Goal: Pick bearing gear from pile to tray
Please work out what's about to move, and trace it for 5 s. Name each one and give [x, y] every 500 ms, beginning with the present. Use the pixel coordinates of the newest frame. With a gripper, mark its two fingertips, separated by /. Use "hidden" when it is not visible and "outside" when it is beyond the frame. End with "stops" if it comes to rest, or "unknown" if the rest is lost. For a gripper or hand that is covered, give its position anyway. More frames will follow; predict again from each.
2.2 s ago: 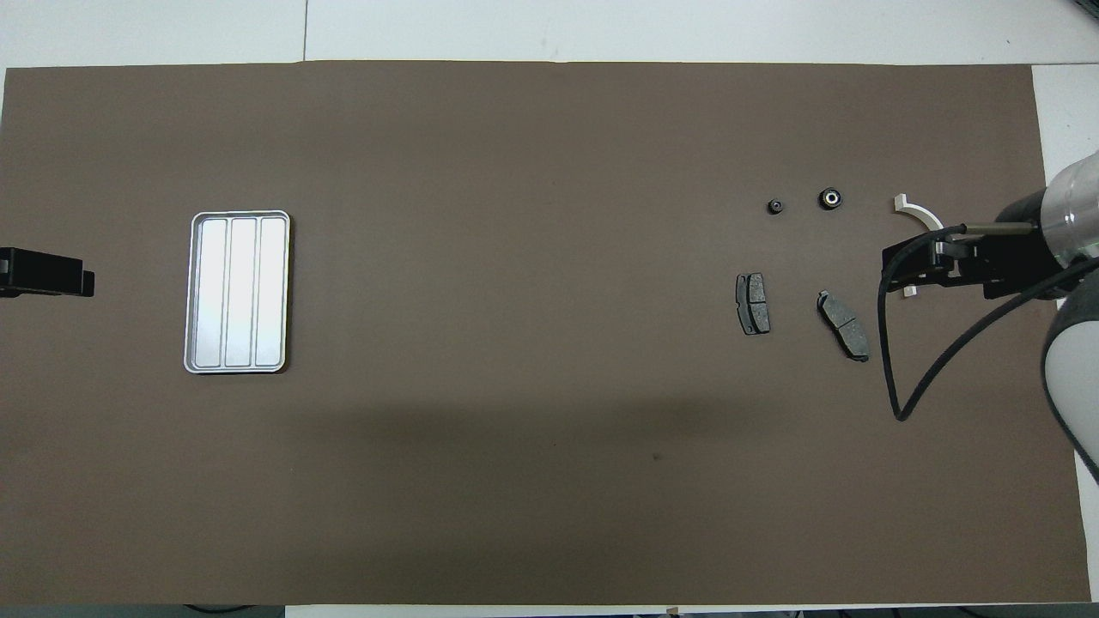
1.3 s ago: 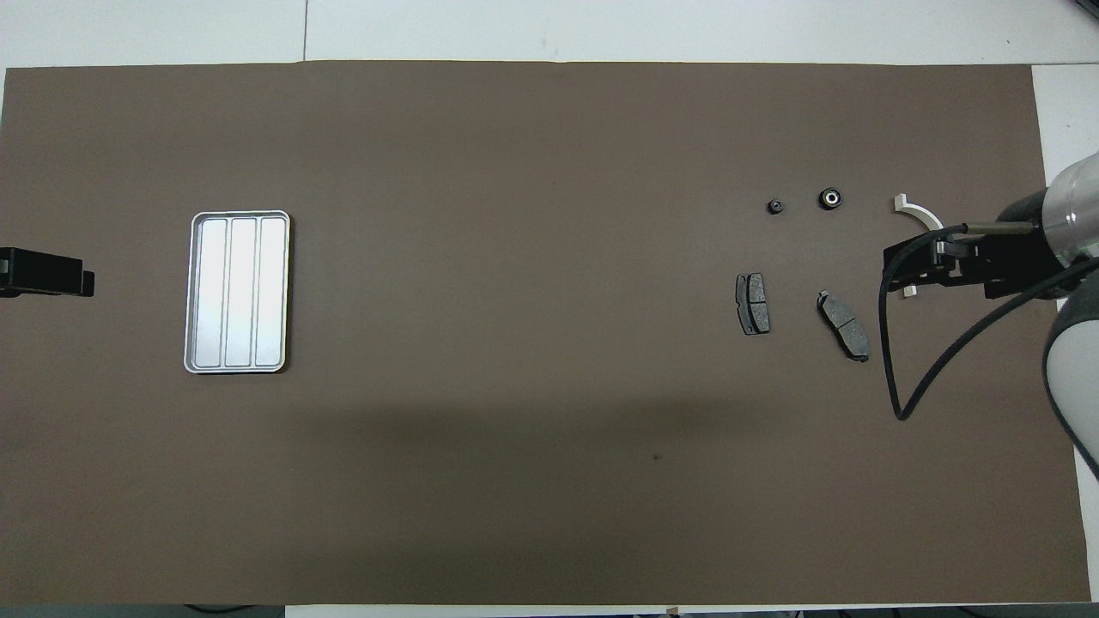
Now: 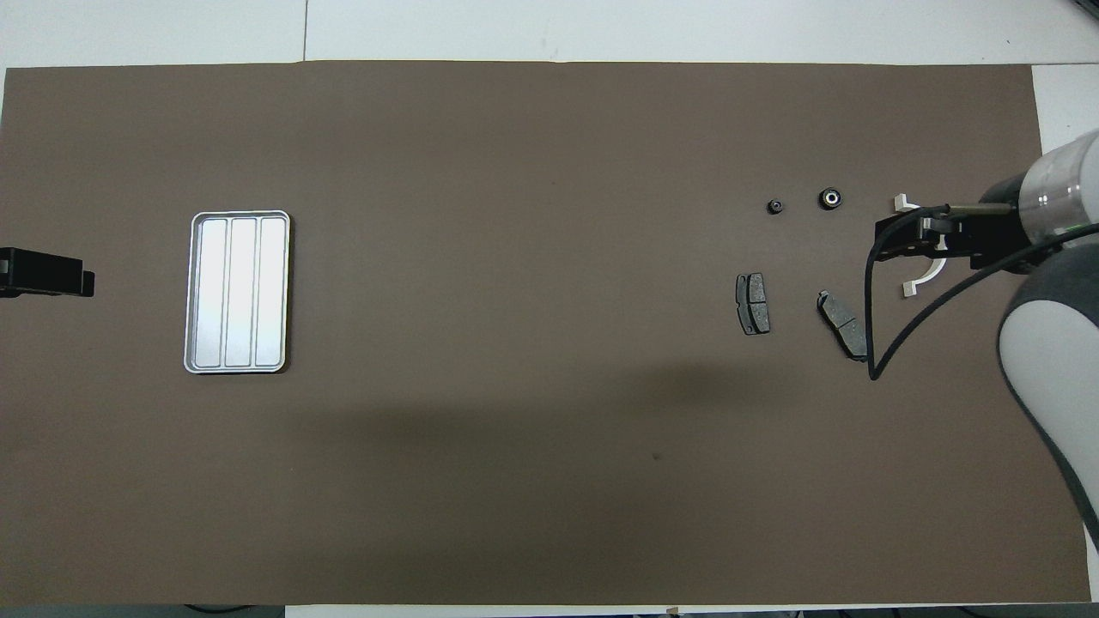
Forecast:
robot's right gripper: [972, 260]/[882, 252] [892, 225]/[818, 218] [833, 212]/[769, 200] [797, 213]/[746, 197] [793, 215]/[743, 198] [800, 213]/[751, 193] [791, 214]/[754, 199] [780, 209]/[767, 203] [777, 210]/[763, 205] [783, 209]/[766, 204] [686, 247]/[668, 239]

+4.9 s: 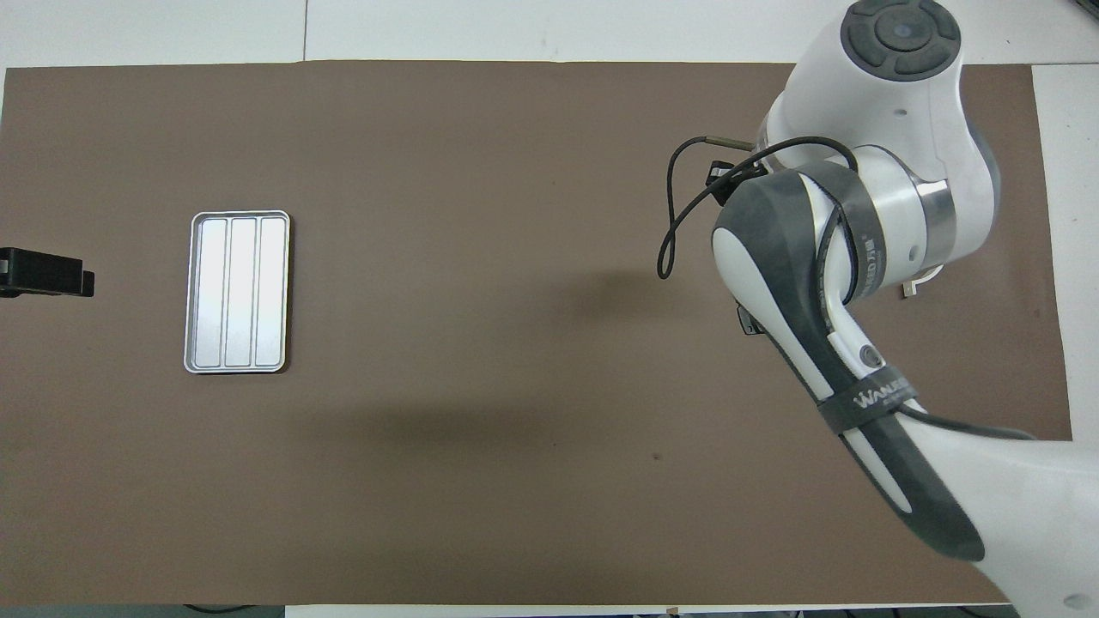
robot's left gripper: [80, 282]/outside [80, 282]/outside [89, 286]/outside [102, 293]/outside [113, 317]/[10, 317] [116, 326]/[14, 326] [149, 301]/[52, 307] [429, 293]/[354, 309] [527, 281]/[466, 294] [532, 280]/[473, 294] [539, 300]/[481, 312]
robot's right gripper: [713, 236]/[695, 230] [581, 288]/[566, 276] [536, 318]/[523, 306] [522, 313]/[510, 303] [518, 306]/[506, 296] [528, 309]/[511, 292] [604, 271]/[555, 228] [778, 212]/[710, 192] [877, 191]/[810, 186] [874, 200]/[812, 196] [864, 202]/[806, 199]

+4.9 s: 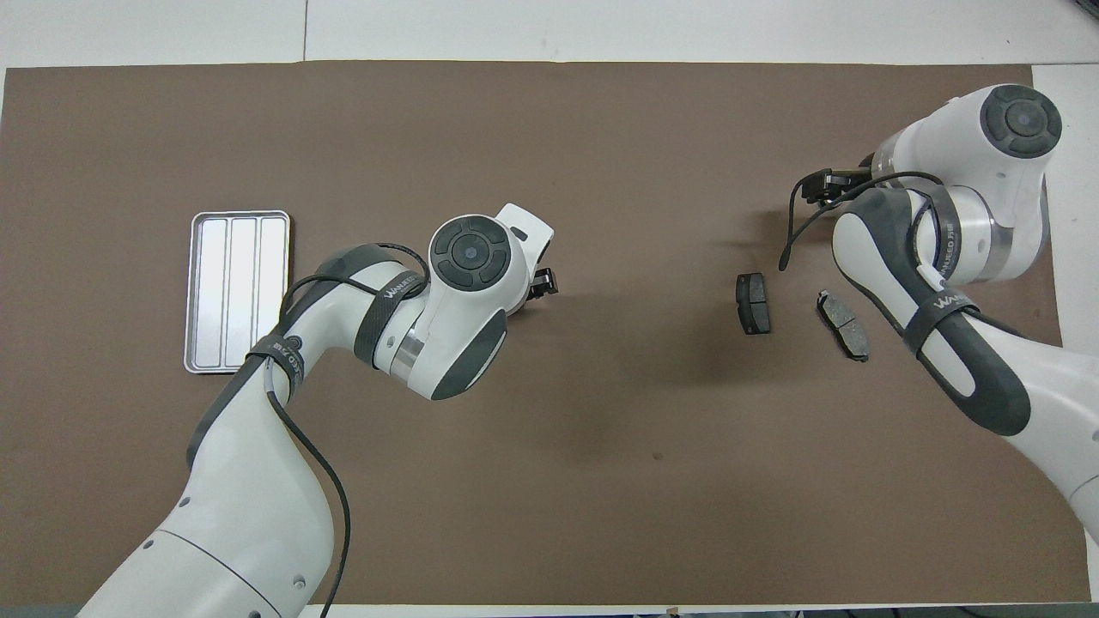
robot's left gripper: [534, 295]/[476, 308] [545, 304]/[488, 316] [531, 303]/[497, 311] [510, 287]/[496, 290] [335, 239]/[318, 239] [155, 265]/[138, 263] [193, 310]/[178, 308] [228, 324]/[213, 322] [241, 330]/[226, 329] stops
robot's right gripper: [868, 201]/[809, 198] [862, 206]/[809, 198] [855, 208]/[811, 198] [841, 204]/[820, 200] [839, 210]/[818, 205] [864, 211]/[838, 207] [780, 236]/[751, 229] [632, 281]/[608, 266] [570, 311]/[549, 297] [551, 320]/[532, 307] [547, 319]/[528, 307]

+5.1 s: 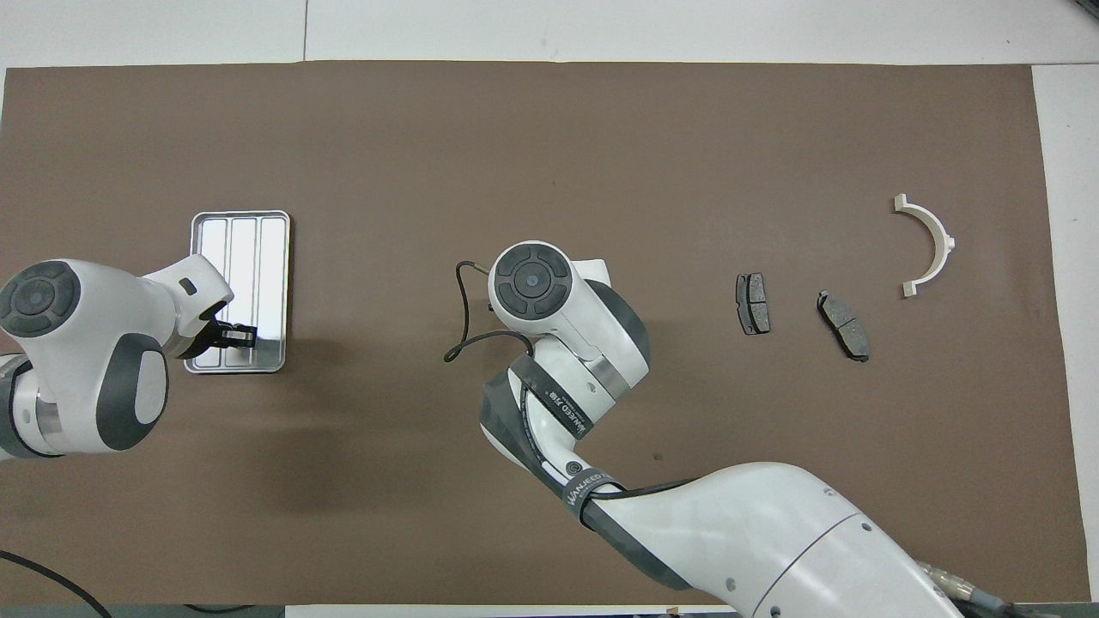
robot's left gripper: [240, 337]/[225, 336] [243, 339]/[229, 338] [256, 334]/[211, 331] [345, 304]/[294, 307] [468, 299]/[417, 308] [548, 308]/[498, 317] [559, 309]/[509, 319] [555, 303]/[507, 312] [555, 308]/[513, 315] [545, 306]/[524, 310] [466, 258]/[442, 261]
robot's right gripper: [546, 319]/[528, 306] [568, 315]/[525, 284] [637, 265]/[583, 225] [767, 223]/[698, 200] [877, 195]/[799, 186] [914, 186]/[834, 194] [981, 215]/[887, 228] [972, 265]/[875, 268] [971, 265]/[875, 267] [975, 253]/[880, 257] [977, 234]/[884, 243]

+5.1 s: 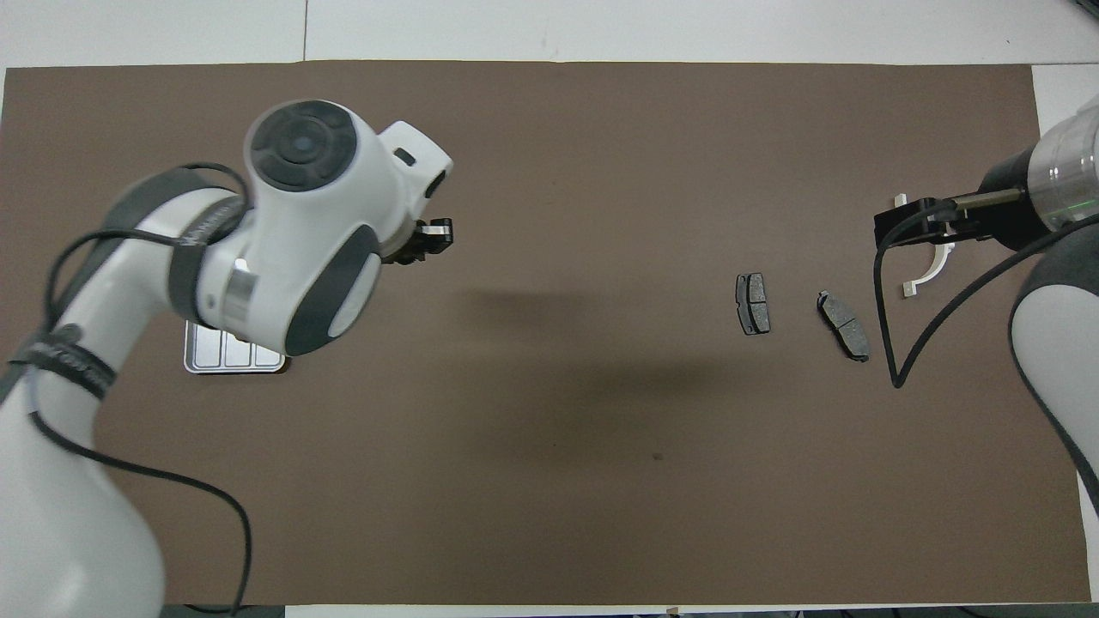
robot's left gripper: [420, 251]/[394, 253] [210, 249]/[182, 248] [180, 261]/[155, 260] [207, 265]/[182, 264] [219, 260]/[196, 259] [231, 257]/[209, 256] [234, 255]/[212, 254] [238, 256]/[216, 255] [240, 258]/[219, 257] [244, 260]/[223, 259] [249, 251]/[202, 248]
robot's right gripper: [975, 230]/[883, 239] [974, 230]/[881, 239] [970, 249]/[878, 259] stops

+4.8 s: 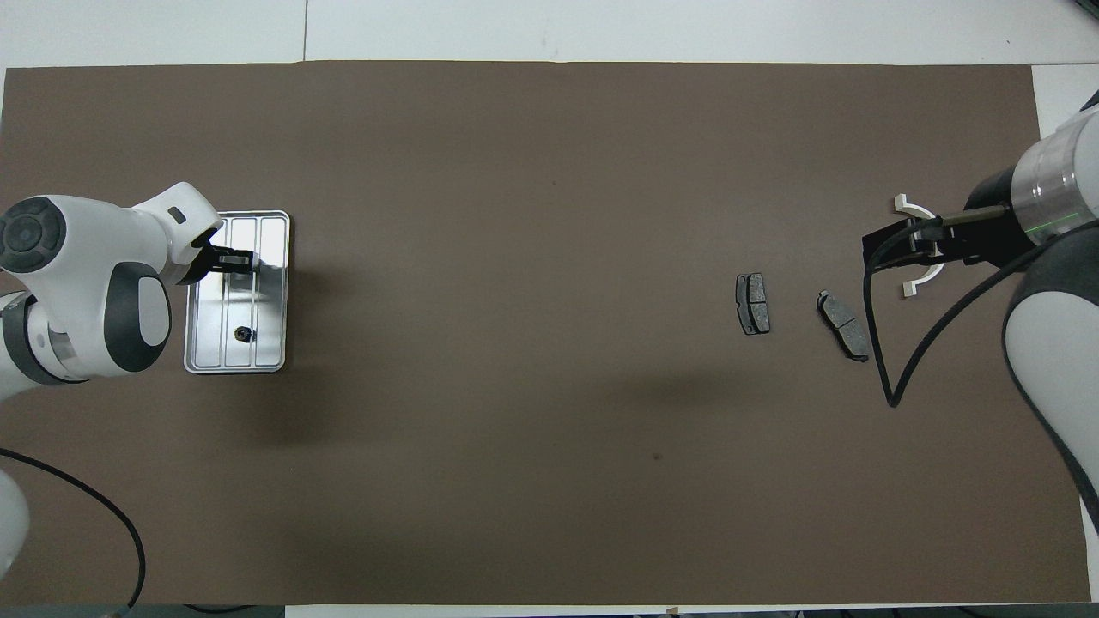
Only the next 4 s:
robot's left gripper: [247, 260]/[219, 259] [227, 228]/[175, 225] [154, 221]/[79, 230] [99, 227]/[12, 246] [86, 258]/outside [116, 280]/[19, 293] [108, 283]/[10, 292] [96, 285]/outside [104, 260]/[6, 263]

